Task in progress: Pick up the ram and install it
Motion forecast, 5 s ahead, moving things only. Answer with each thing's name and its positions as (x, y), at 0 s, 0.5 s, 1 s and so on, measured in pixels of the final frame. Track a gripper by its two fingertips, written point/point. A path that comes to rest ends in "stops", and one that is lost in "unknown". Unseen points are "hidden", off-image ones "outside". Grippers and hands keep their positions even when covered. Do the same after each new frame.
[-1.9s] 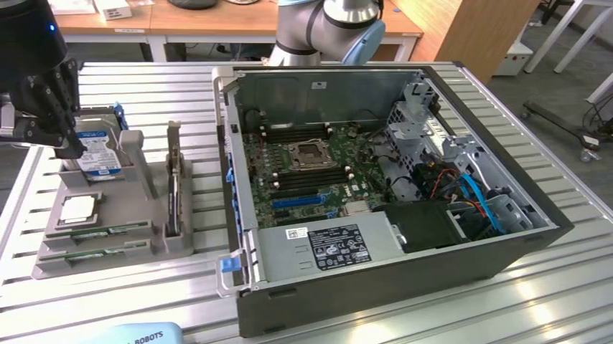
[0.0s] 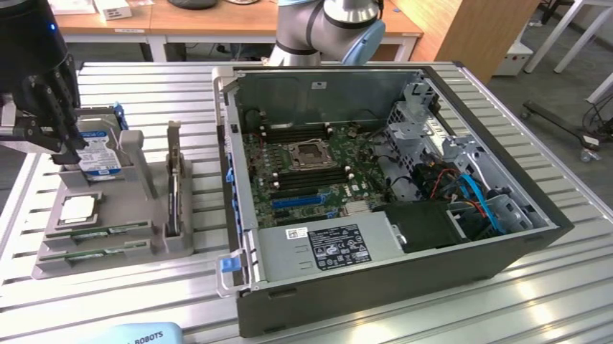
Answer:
gripper: (74, 148)/(69, 160) (76, 150)/(71, 163) (79, 156)/(74, 168) (82, 161)/(77, 173) (84, 166)/(80, 178) (87, 170)/(83, 183) (89, 175)/(85, 187) (92, 179)/(88, 192) (94, 183)/(90, 195) (95, 187)/(92, 199) (97, 190)/(94, 202)

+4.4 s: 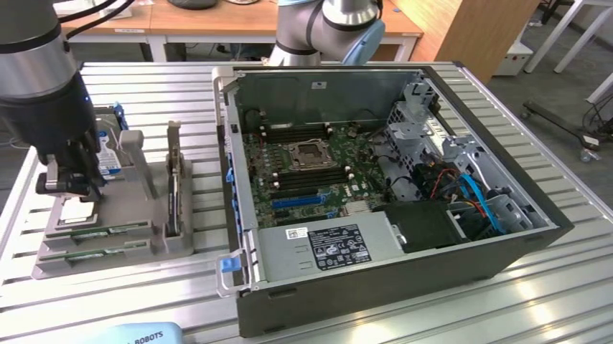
gripper: (95, 186)/(92, 198) (97, 189)/(94, 202) (98, 192)/(95, 204) (100, 195)/(97, 207) (99, 200)/(96, 212) (97, 207)/(95, 220) (97, 211)/(94, 224) (96, 215)/(93, 228) (96, 215)/(93, 228) (98, 218)/(95, 231) (100, 221)/(97, 234)

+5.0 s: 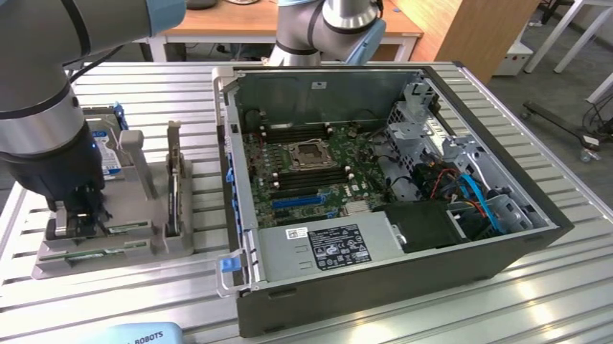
gripper: (100, 221)/(97, 234) (100, 223)/(98, 236) (100, 226)/(97, 239) (101, 229)/(99, 243) (103, 233)/(100, 246) (104, 236)/(102, 250) (106, 240)/(104, 253) stops

